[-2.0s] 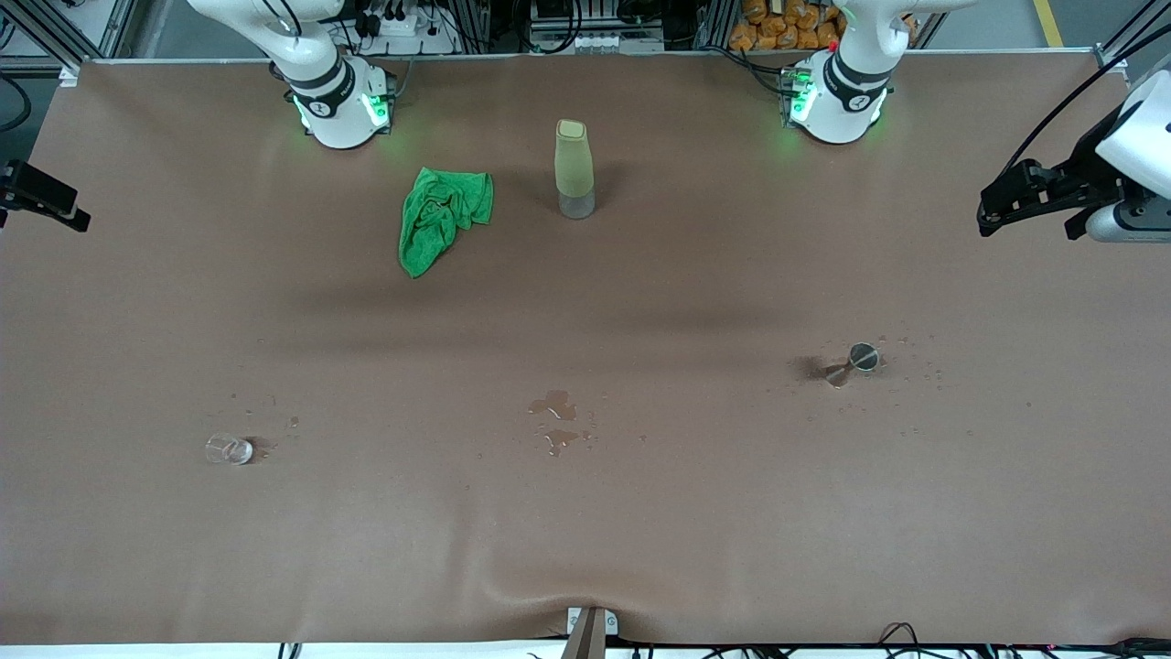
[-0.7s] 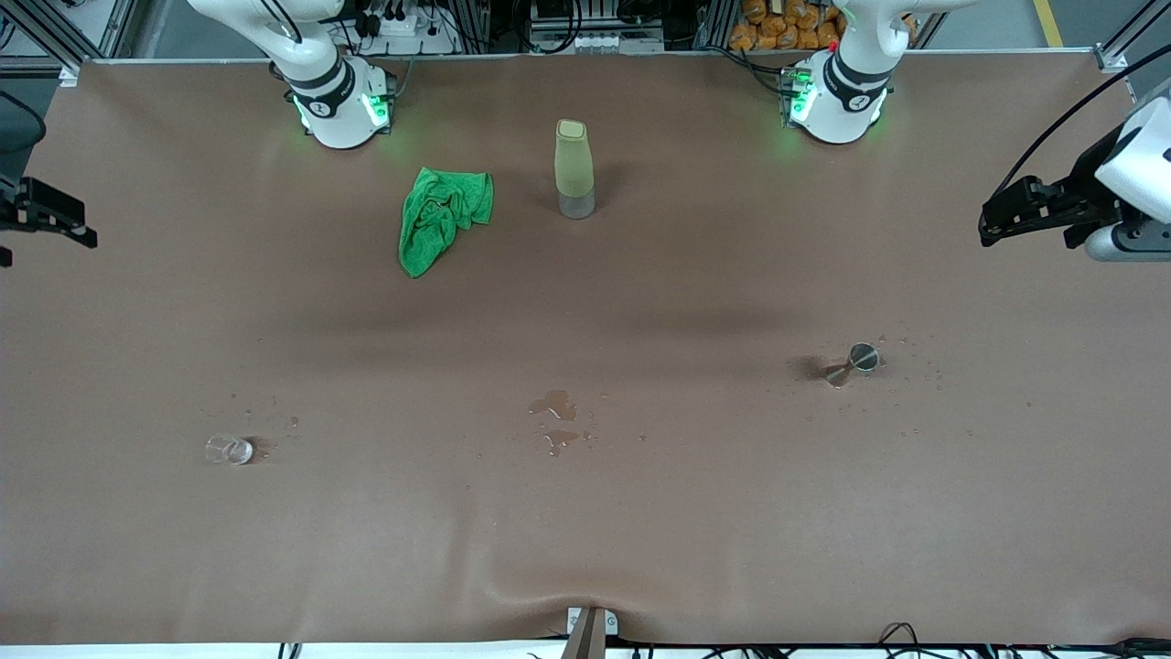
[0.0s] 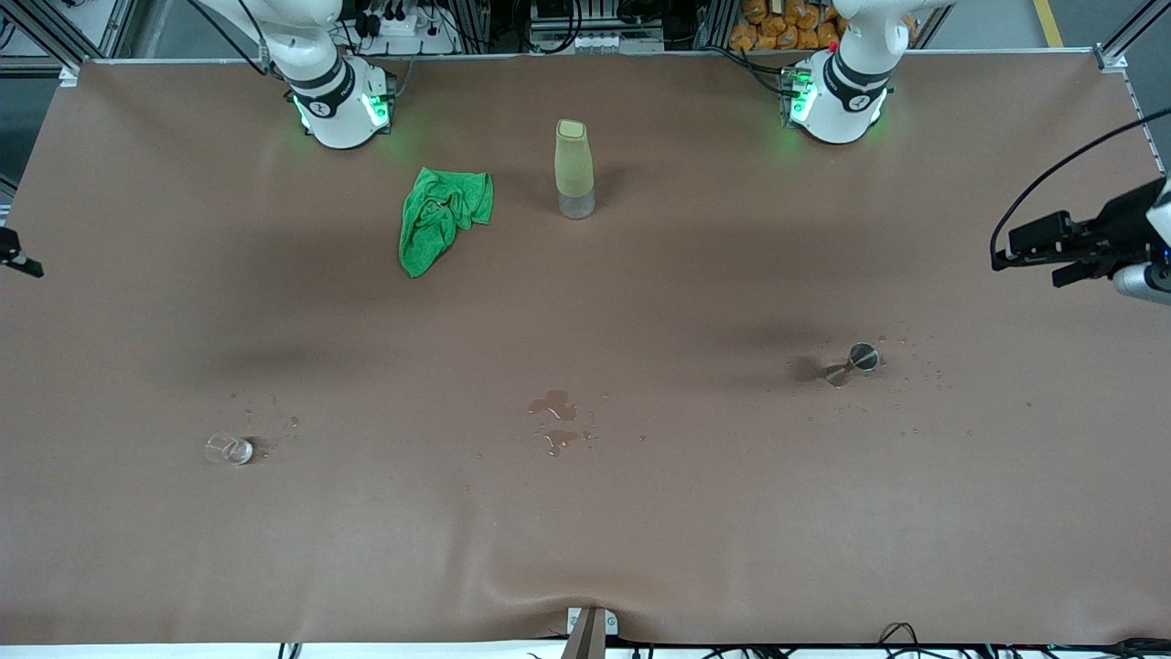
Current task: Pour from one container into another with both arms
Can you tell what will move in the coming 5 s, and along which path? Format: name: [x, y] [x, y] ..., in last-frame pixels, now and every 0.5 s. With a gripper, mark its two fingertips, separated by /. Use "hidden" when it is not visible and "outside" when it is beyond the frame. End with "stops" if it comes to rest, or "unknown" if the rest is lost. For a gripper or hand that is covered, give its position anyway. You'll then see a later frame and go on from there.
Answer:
robot's left gripper: [995, 267]/[1050, 281] [991, 299]/[1023, 318] [965, 325]/[977, 359] [940, 330]/[948, 373] [913, 332]/[921, 380] [901, 339]/[911, 384] [866, 354]/[877, 396] [858, 357]/[868, 394] [845, 358]/[853, 389] [834, 364]/[838, 384] [824, 368]/[825, 372]
robot's right gripper: outside/[38, 274] [23, 386]/[66, 334] [80, 407]/[113, 356] [122, 417]/[151, 369] [166, 436]/[193, 390] [193, 450]/[222, 405] [202, 461]/[234, 418] [201, 472]/[236, 431] [216, 483]/[251, 441] [216, 486]/[252, 444] [230, 487]/[263, 447]

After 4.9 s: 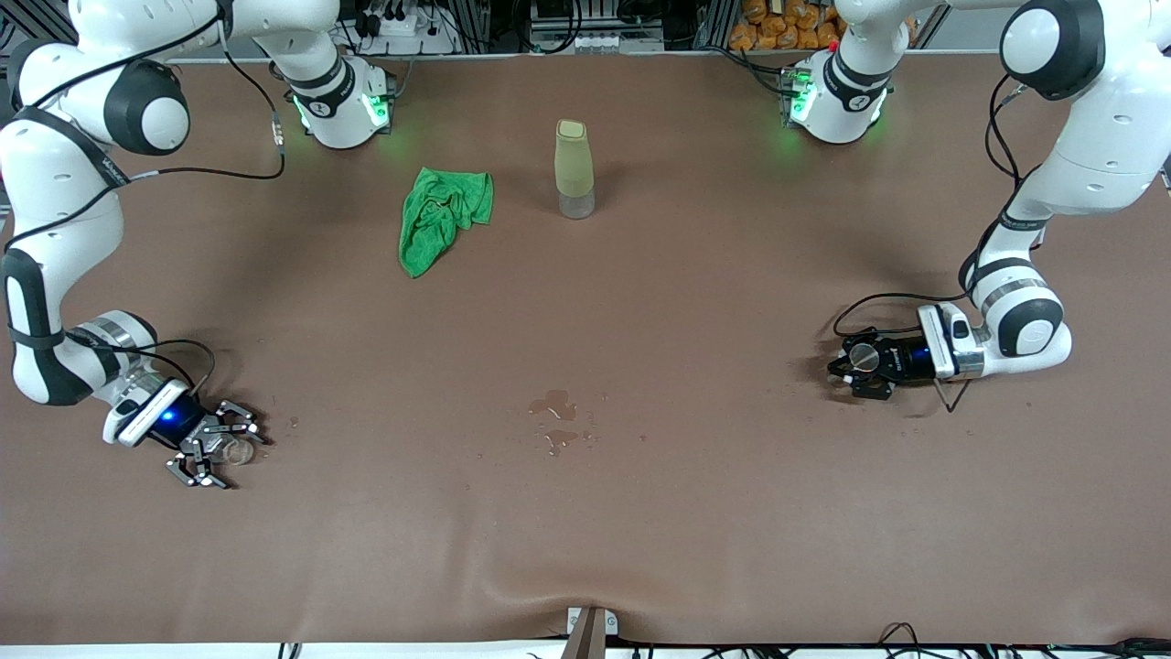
small clear glass cup: [231, 450] [234, 450] [234, 454] [259, 470] [285, 483] [297, 488] [328, 481] [369, 473] [423, 446] [470, 420] [513, 387]
steel jigger: [853, 364] [830, 376] [829, 386] [811, 395] [751, 416] [674, 427] [621, 424] [587, 417] [567, 404] [554, 397] [548, 394]
robot's left gripper: [826, 368]/[828, 373] [804, 379]/[805, 384] [803, 388]/[804, 393] [784, 398]/[785, 403] [728, 422]/[730, 428] [645, 437]/[647, 442] [593, 438]/[595, 443] [559, 427]/[561, 432] [538, 414]/[540, 420] [527, 407]/[529, 413] [513, 399]/[515, 404]
robot's right gripper: [227, 488]/[262, 446] [248, 478]/[260, 463] [252, 476]/[257, 470] [280, 492]/[285, 485] [315, 503]/[320, 495] [328, 509]/[333, 501] [358, 502]/[361, 493] [410, 488]/[413, 479] [470, 455]/[472, 446] [518, 426]/[521, 417] [563, 402]/[567, 393]

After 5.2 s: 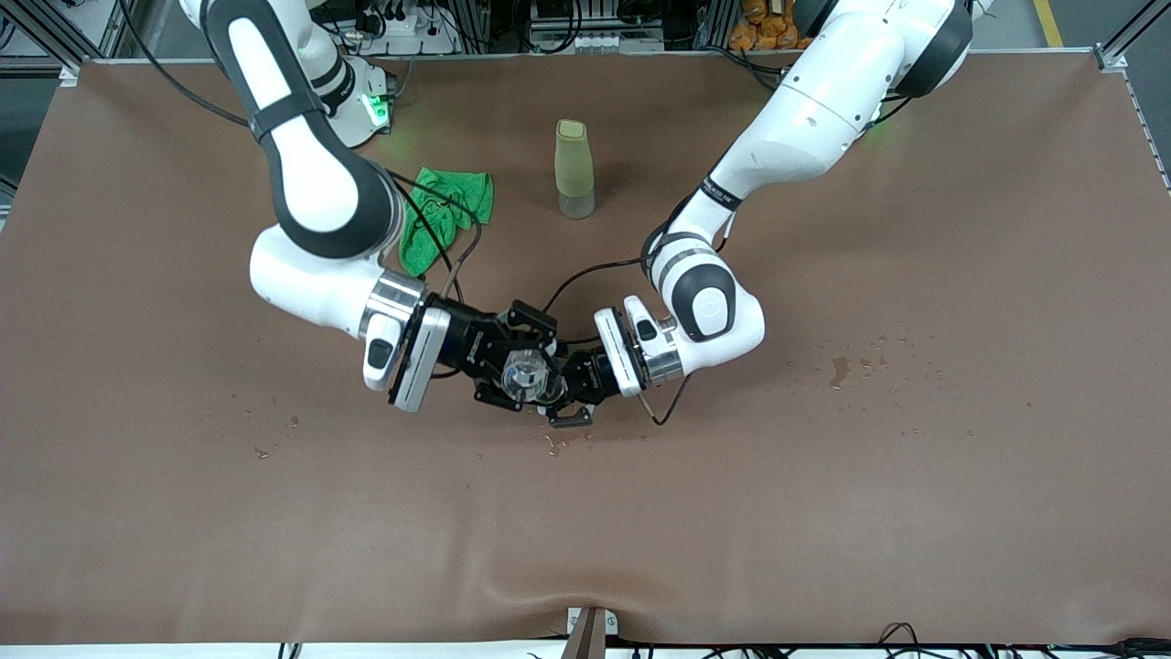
small clear glass cup: [527, 375] [524, 340] [534, 323] [532, 315] [531, 324] [529, 333] stops
robot's right gripper: [571, 384]/[575, 375] [569, 343]/[573, 336] [583, 322]/[586, 316] [581, 309]/[584, 303] [573, 310]/[575, 304] [575, 321]/[578, 316] [580, 329]/[582, 324] [581, 328]/[583, 325] [582, 327]/[584, 324] [587, 318]/[589, 316] [586, 318]/[588, 317]

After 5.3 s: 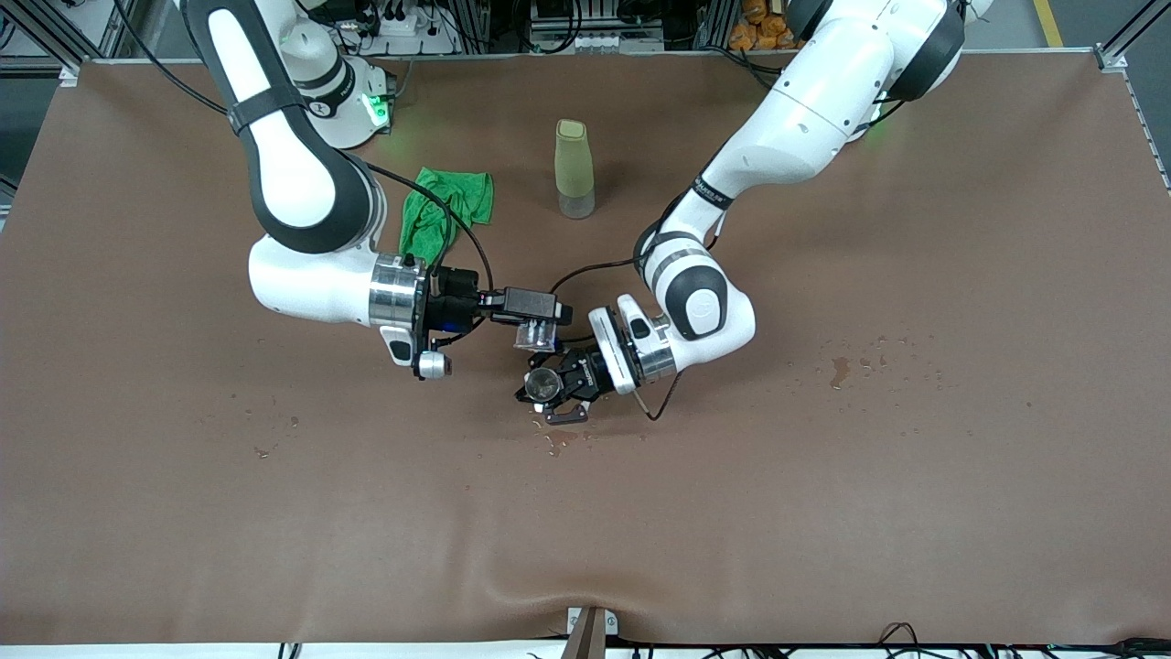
small clear glass cup: [536, 335] [531, 336] [507, 353] [453, 386] [392, 409] [346, 413] [301, 417] [280, 419] stops
steel jigger: [542, 388] [561, 406] [601, 417] [665, 411] [727, 392] [776, 375] [825, 357] [853, 349] stops
robot's left gripper: [512, 399]/[514, 404] [522, 409]/[524, 414] [570, 436]/[572, 441] [630, 418]/[632, 423] [718, 394]/[719, 399] [782, 367]/[782, 372] [824, 348]/[824, 352] [823, 344]/[823, 349] [829, 345]/[830, 350] [832, 335]/[833, 361] [859, 328]/[861, 375]
robot's right gripper: [586, 318]/[588, 317] [582, 320]/[583, 319] [567, 329]/[569, 326] [503, 381]/[505, 375] [421, 418]/[423, 411] [335, 427]/[337, 419] [293, 423]/[296, 416] [310, 432]/[312, 425] [306, 440]/[313, 419] [286, 457]/[303, 409] [272, 456]/[286, 405]

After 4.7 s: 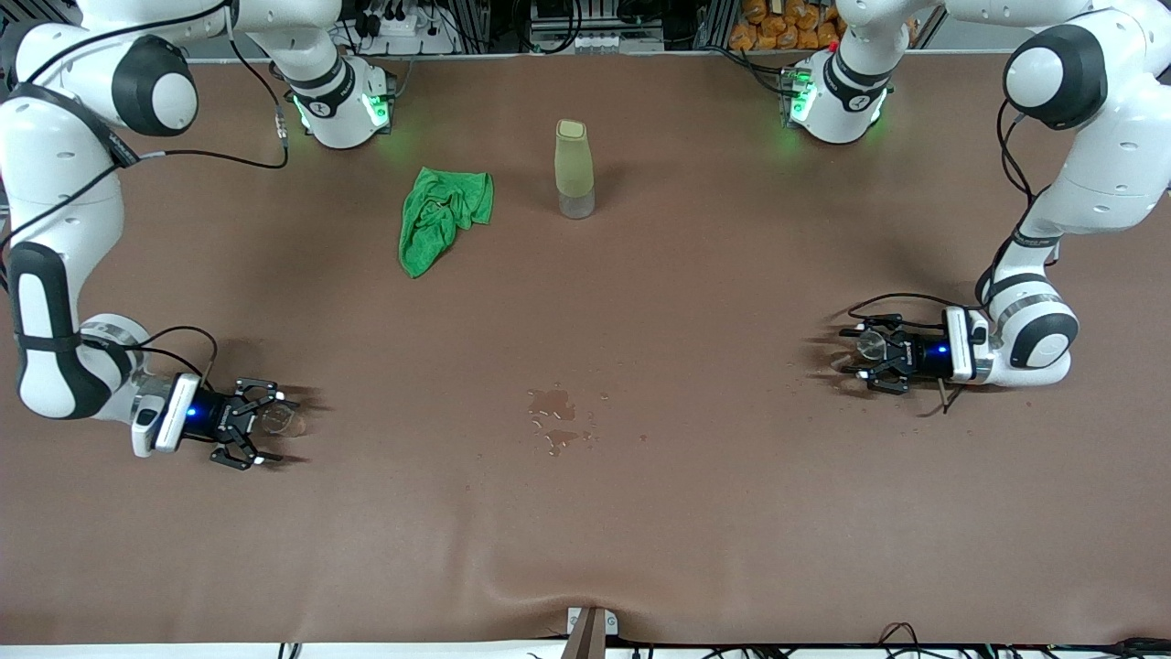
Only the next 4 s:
robot's left gripper: [842, 335]/[845, 369] [890, 327]/[891, 375] [981, 339]/[984, 391] [1014, 356]/[1024, 400] [1031, 332]/[1085, 357] [1019, 287]/[1100, 299] [1027, 260]/[1109, 270] [1003, 229]/[1082, 230] [1007, 225]/[1085, 225]
robot's right gripper: [280, 457]/[296, 408] [268, 456]/[281, 404] [255, 452]/[267, 397] [185, 427]/[210, 371] [123, 368]/[167, 315] [94, 307]/[155, 272] [99, 262]/[160, 250] [53, 235]/[123, 233] [37, 240]/[113, 238]

